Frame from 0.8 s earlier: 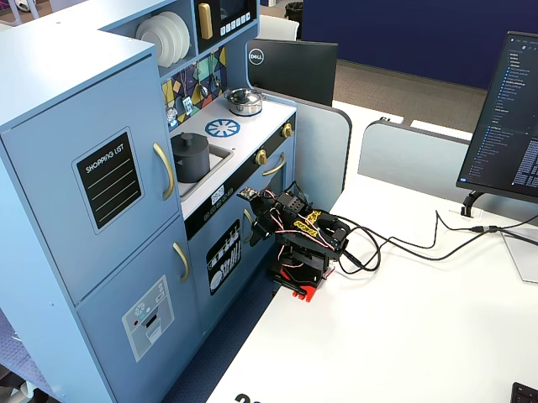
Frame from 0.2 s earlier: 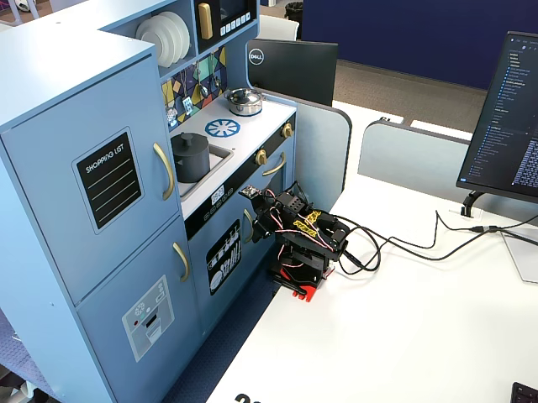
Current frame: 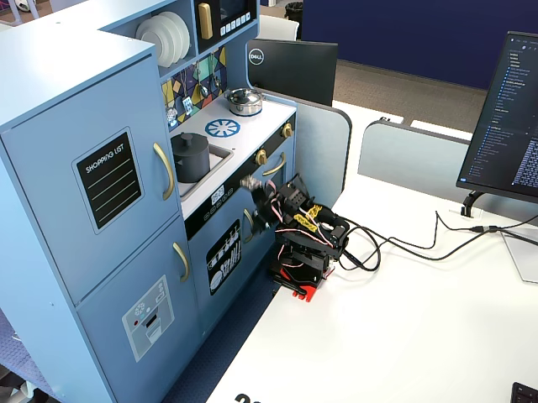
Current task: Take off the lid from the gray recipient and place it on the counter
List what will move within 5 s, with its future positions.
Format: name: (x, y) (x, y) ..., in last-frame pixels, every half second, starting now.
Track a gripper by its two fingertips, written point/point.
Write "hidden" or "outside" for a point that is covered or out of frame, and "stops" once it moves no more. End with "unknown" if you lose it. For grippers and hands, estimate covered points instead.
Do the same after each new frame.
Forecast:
gray pot lid: (189, 143) (189, 143) (189, 143) (189, 143) (189, 143) (189, 142) (193, 133) (217, 115) (232, 116) (233, 133) (234, 134)
black robot gripper: (251, 234)/(254, 232) (225, 191)/(232, 186) (198, 148)/(211, 140) (185, 147)/(200, 137) (179, 147)/(192, 136) (179, 144)/(187, 137) (183, 132)/(188, 128) (210, 112)/(214, 109) (226, 113)/(231, 111) (227, 130)/(232, 128) (224, 131)/(238, 127)

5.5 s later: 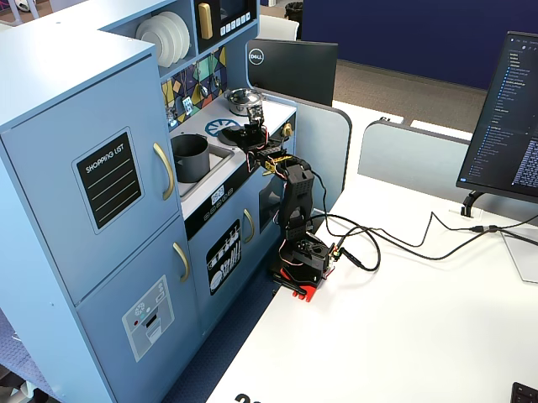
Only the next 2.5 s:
black robot gripper: (221, 131)/(243, 126) (230, 139)/(243, 134) (235, 210)/(240, 207) (240, 222)/(244, 219) (245, 234)/(248, 231) (250, 246)/(252, 243)

